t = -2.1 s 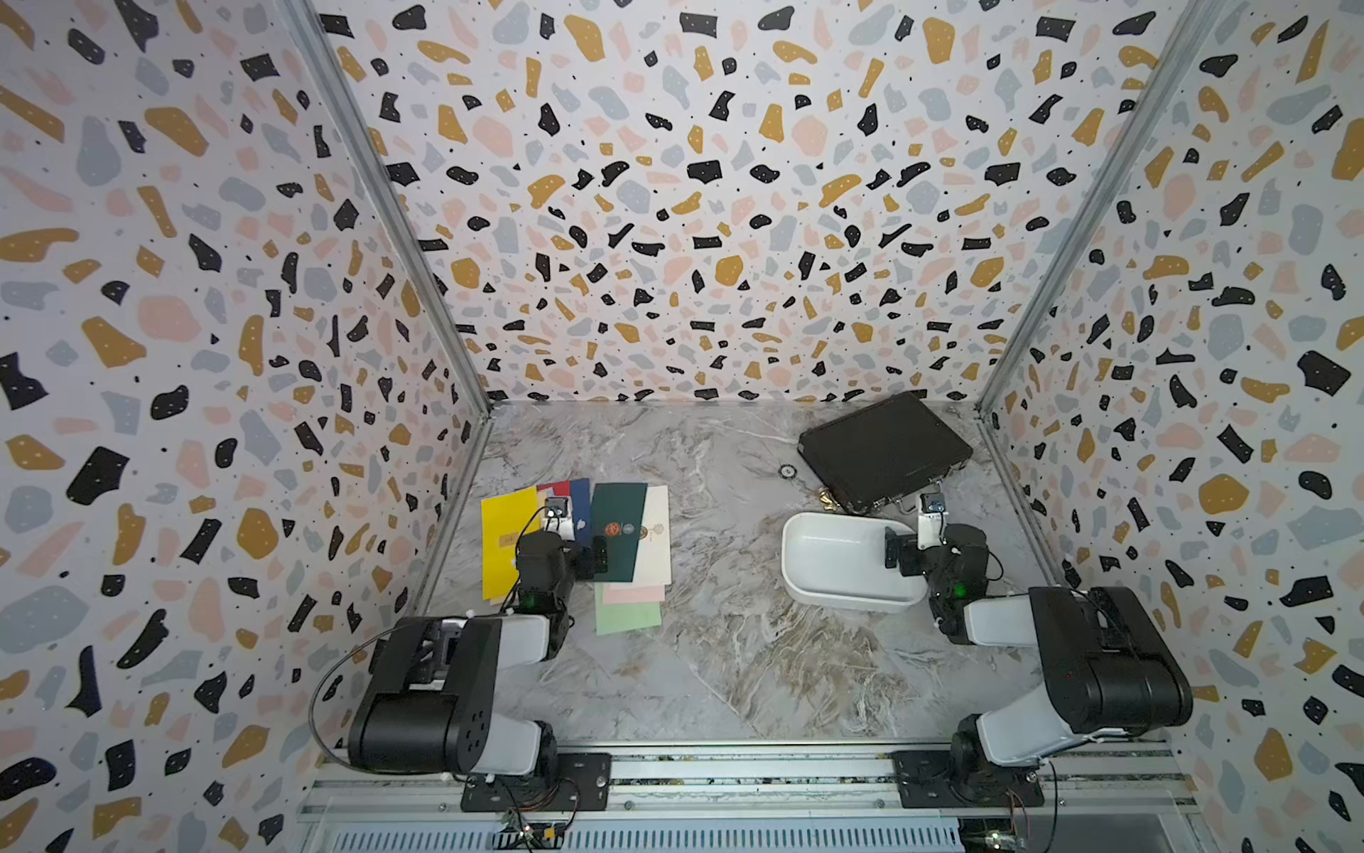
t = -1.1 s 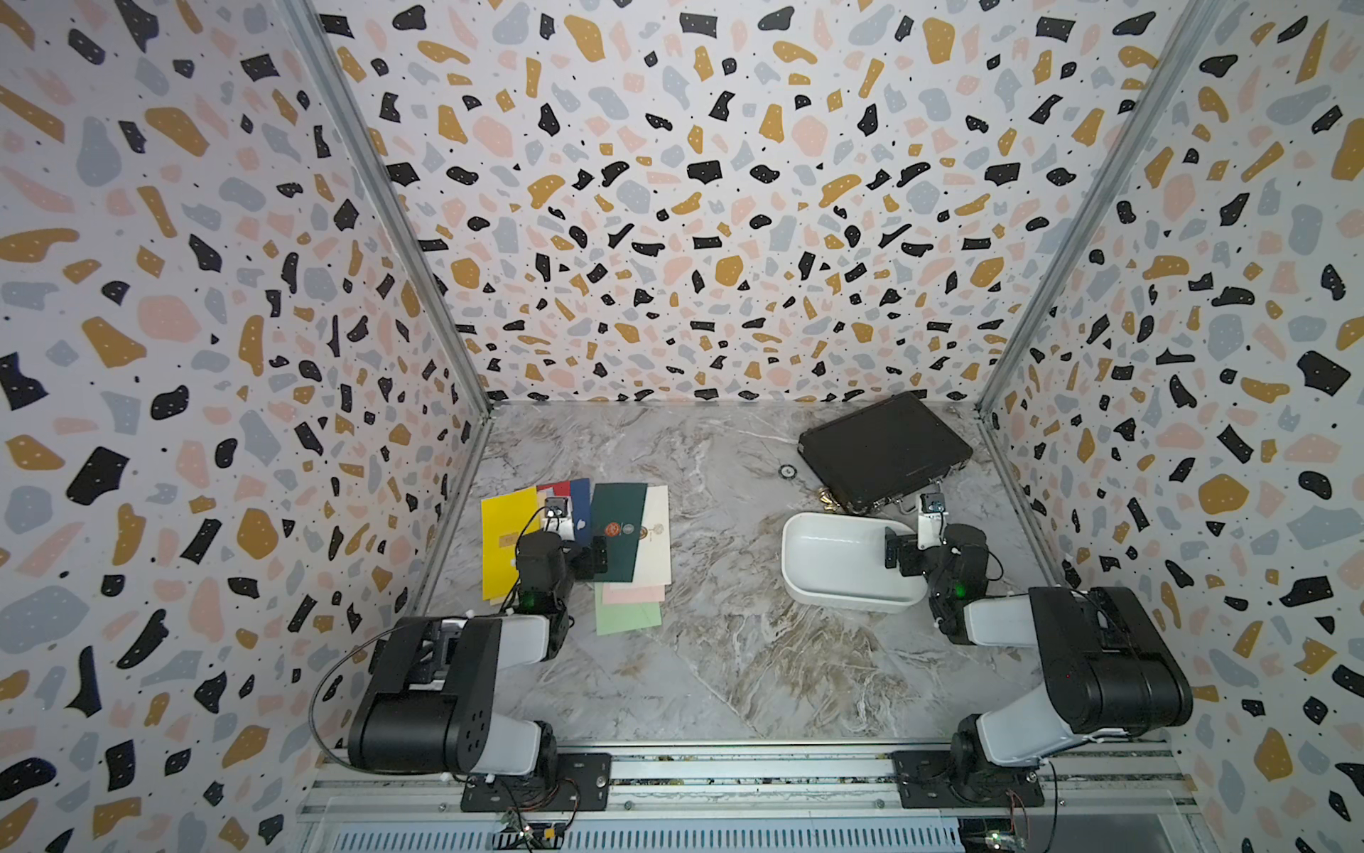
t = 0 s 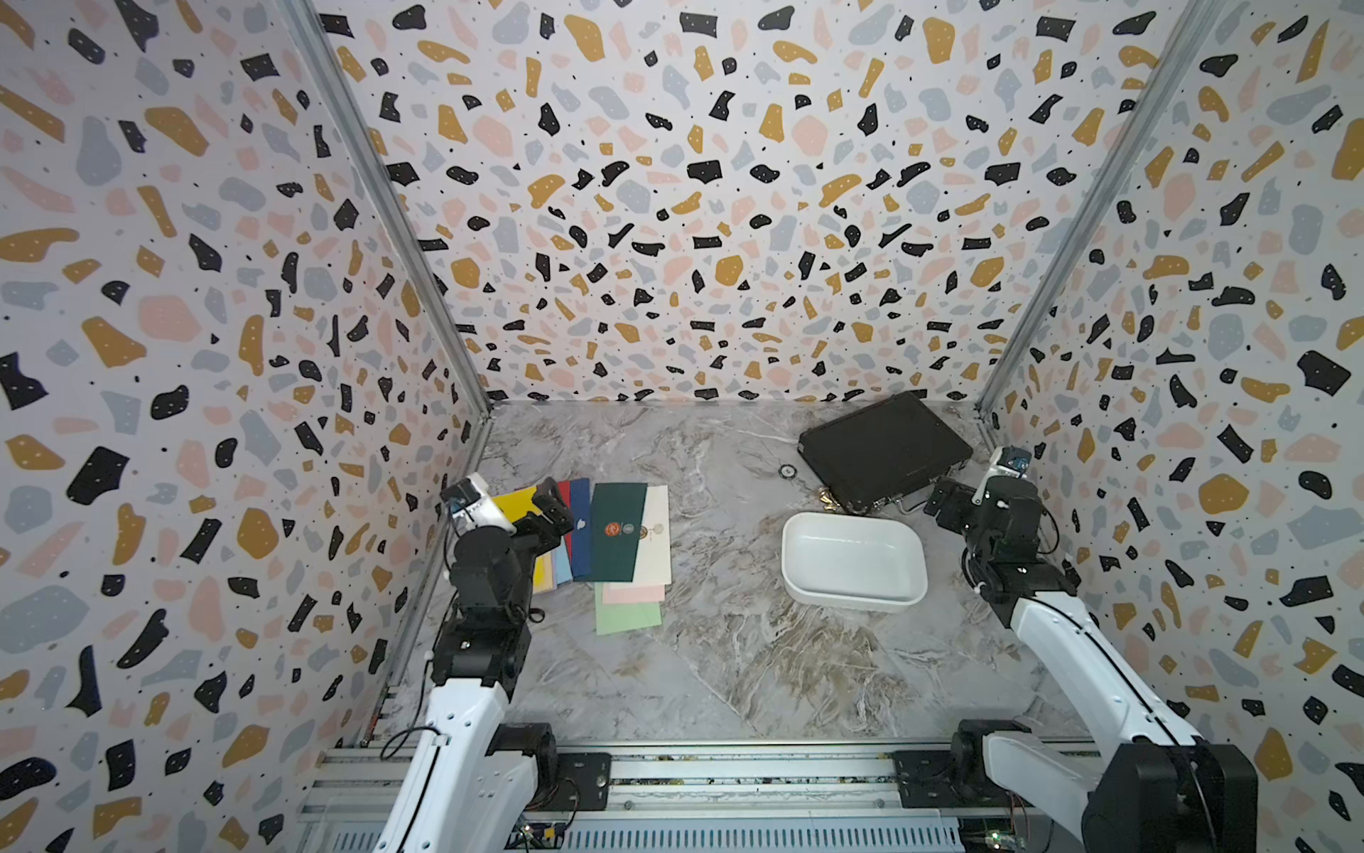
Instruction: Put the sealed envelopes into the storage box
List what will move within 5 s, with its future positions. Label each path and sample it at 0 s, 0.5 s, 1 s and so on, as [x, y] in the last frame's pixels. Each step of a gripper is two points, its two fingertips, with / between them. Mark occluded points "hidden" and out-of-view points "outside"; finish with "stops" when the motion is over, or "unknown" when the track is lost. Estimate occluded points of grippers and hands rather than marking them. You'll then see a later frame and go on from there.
white storage box: [852, 561] [852, 561] [840, 555] [818, 547] [806, 544] [827, 552] stops
robot's left gripper: [499, 511]/[548, 483] [527, 554]/[577, 532] [529, 571]/[579, 553] [530, 571]/[578, 554] [534, 574]/[581, 556] [543, 579]/[589, 562] [590, 542]/[608, 533] [607, 541]/[616, 537] stops
robot's right gripper: [943, 481]/[993, 501] [925, 557]/[963, 570] [910, 571]/[919, 573] [875, 554]/[878, 554] [865, 550]/[868, 550] [883, 558]/[901, 560] [810, 532]/[829, 534] [687, 521]/[703, 522] [667, 537]/[683, 539] [656, 539]/[670, 543] [661, 538]/[665, 539]

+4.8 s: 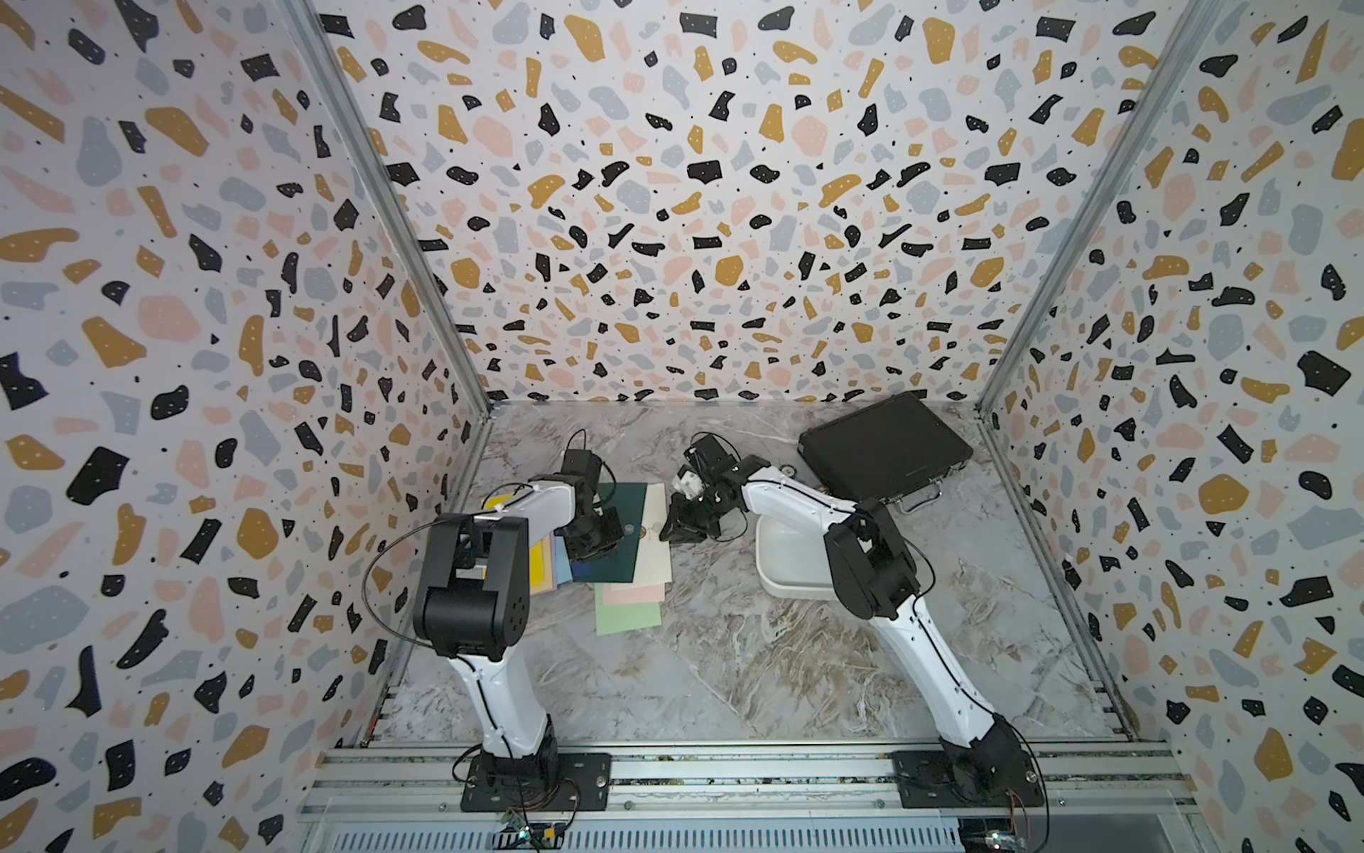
cream envelope: [641, 535] [641, 533] [640, 530] [646, 531] [680, 521] [738, 496] [817, 525] [823, 538] [812, 533] [810, 529] [808, 545]
robot's left gripper: [610, 549]/[616, 547] [610, 549]/[616, 546] [610, 549]/[616, 546] [604, 546]/[620, 539] [591, 532]/[612, 524] [584, 559]/[607, 552] [585, 569]/[608, 562] stops
robot's right gripper: [659, 538]/[666, 541] [659, 535]/[664, 536] [651, 529]/[658, 532] [659, 536]/[659, 536] [694, 518]/[694, 518] [754, 501]/[754, 501] [839, 523]/[839, 523] [841, 531]/[841, 531] [829, 525]/[829, 525] [822, 521]/[822, 512] [807, 478]/[818, 460]

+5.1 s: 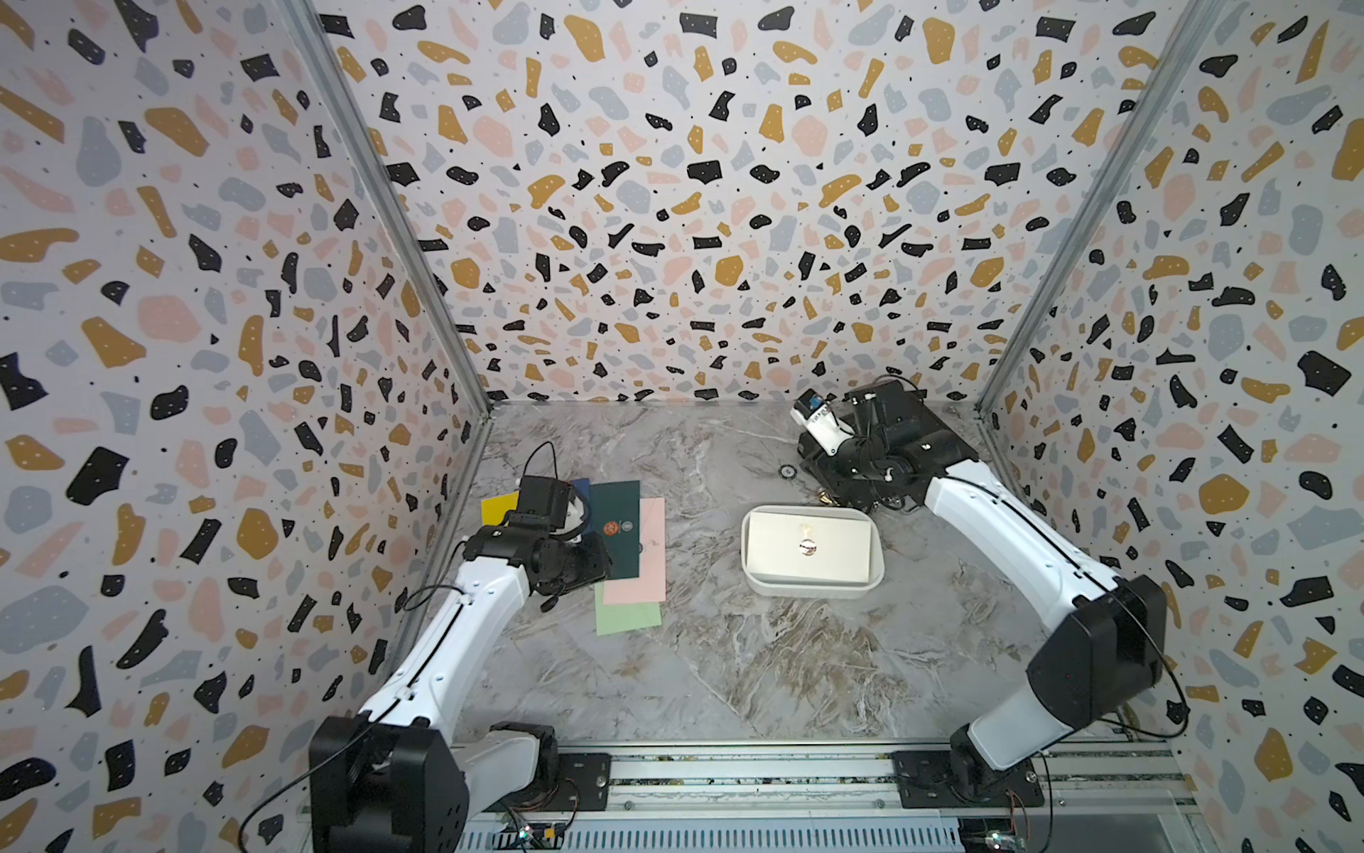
robot's left gripper: [591, 571]/[614, 562] [608, 564]/[621, 558] [607, 561]/[616, 557] [609, 564]/[616, 561] [609, 564]/[616, 561] [609, 563]/[616, 561] [611, 563]/[617, 561] [605, 559]/[620, 553] [607, 558]/[622, 551] [618, 579]/[628, 574] [619, 577]/[630, 572]
robot's right gripper: [801, 467]/[817, 452] [693, 537]/[708, 534] [665, 546]/[683, 546] [654, 541]/[671, 543] [645, 540]/[662, 545] [642, 538]/[652, 543] [649, 546]/[652, 548] [651, 548]/[652, 548] [665, 540]/[666, 540] [663, 554]/[665, 554] [664, 564]/[664, 564]

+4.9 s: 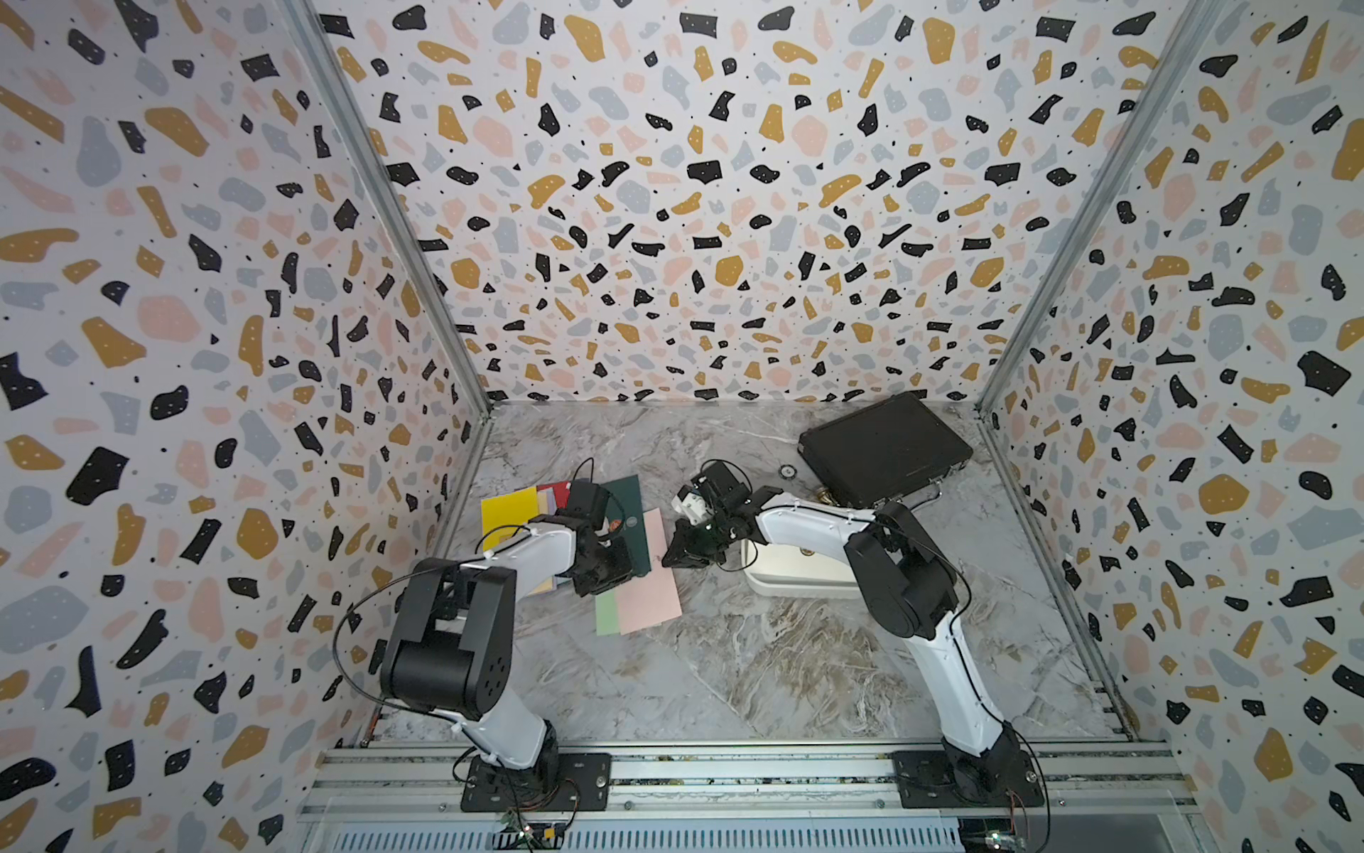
pink envelope: [644, 572] [667, 552] [743, 518] [809, 501] [827, 527] [818, 544] stops
robot's left gripper: [619, 577]/[630, 572] [606, 557]/[624, 549] [590, 553]/[610, 546] [583, 561]/[604, 555] [583, 561]/[605, 556] [583, 561]/[605, 557] [583, 562]/[605, 557] [584, 564]/[606, 558] [598, 609]/[617, 599] [610, 608]/[627, 599] [648, 601]/[665, 594]
robot's right gripper: [662, 563]/[665, 564] [683, 543]/[683, 543] [759, 480]/[759, 480] [822, 494]/[822, 494] [841, 516]/[841, 516] [824, 536]/[824, 536] [820, 534]/[820, 529] [805, 517]/[809, 503] [720, 518]/[735, 513] [680, 567]/[695, 565] [680, 572]/[696, 571]

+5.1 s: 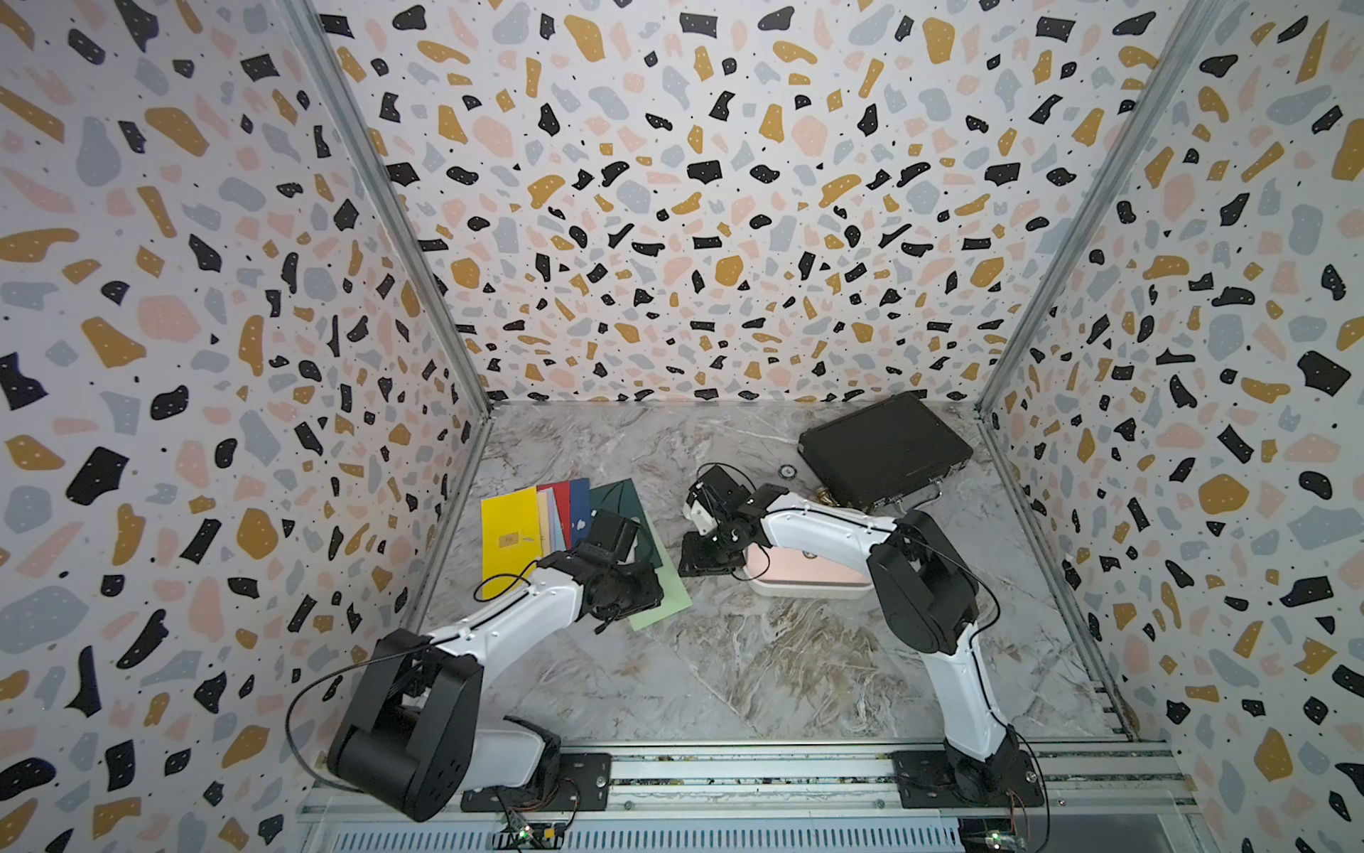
light green envelope: [644, 578] [645, 576] [646, 574] [646, 574] [653, 581] [657, 587] [653, 588] [665, 603] [679, 623] [694, 628] [710, 628]
robot's left gripper: [644, 597]/[662, 590] [631, 605]/[641, 602] [634, 599]/[641, 596] [636, 598]/[643, 596] [651, 602]/[658, 599] [636, 617]/[651, 611] [649, 585]/[661, 581] [676, 585]/[686, 582] [717, 617]/[736, 614] [688, 619]/[699, 618] [747, 639]/[761, 639]
robot's right gripper: [680, 572]/[696, 571] [674, 572]/[692, 571] [668, 573]/[685, 572] [660, 573]/[677, 573] [665, 557]/[682, 555] [690, 601]/[702, 598] [717, 633]/[728, 630] [727, 626]/[738, 622] [771, 615]/[783, 612] [788, 631]/[802, 628] [811, 633]/[826, 632]

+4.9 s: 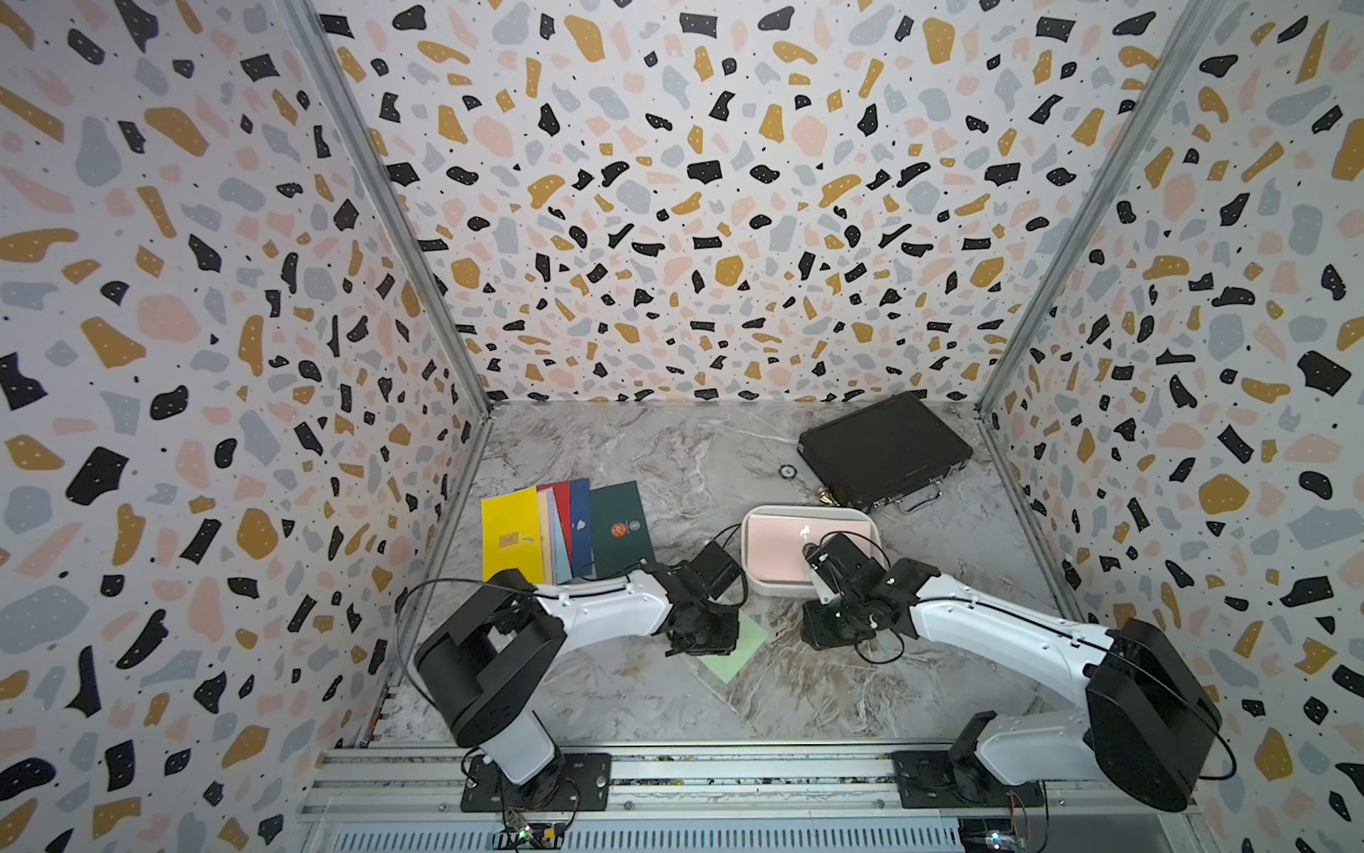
robot's left gripper: [724, 644]/[736, 643] [765, 609]/[786, 609] [661, 578]/[684, 574] [665, 595]/[685, 591] [662, 603]/[682, 599] [658, 615]/[678, 610] [661, 639]/[681, 634] stops
robot's right gripper: [804, 635]/[819, 633] [824, 628]/[842, 630] [796, 629]/[815, 635] [781, 612]/[800, 621] [773, 612]/[790, 622] [769, 609]/[786, 620] [774, 615]/[791, 625] [792, 635]/[813, 638] [784, 635]/[806, 634] [775, 637]/[796, 636] [771, 636]/[793, 636]

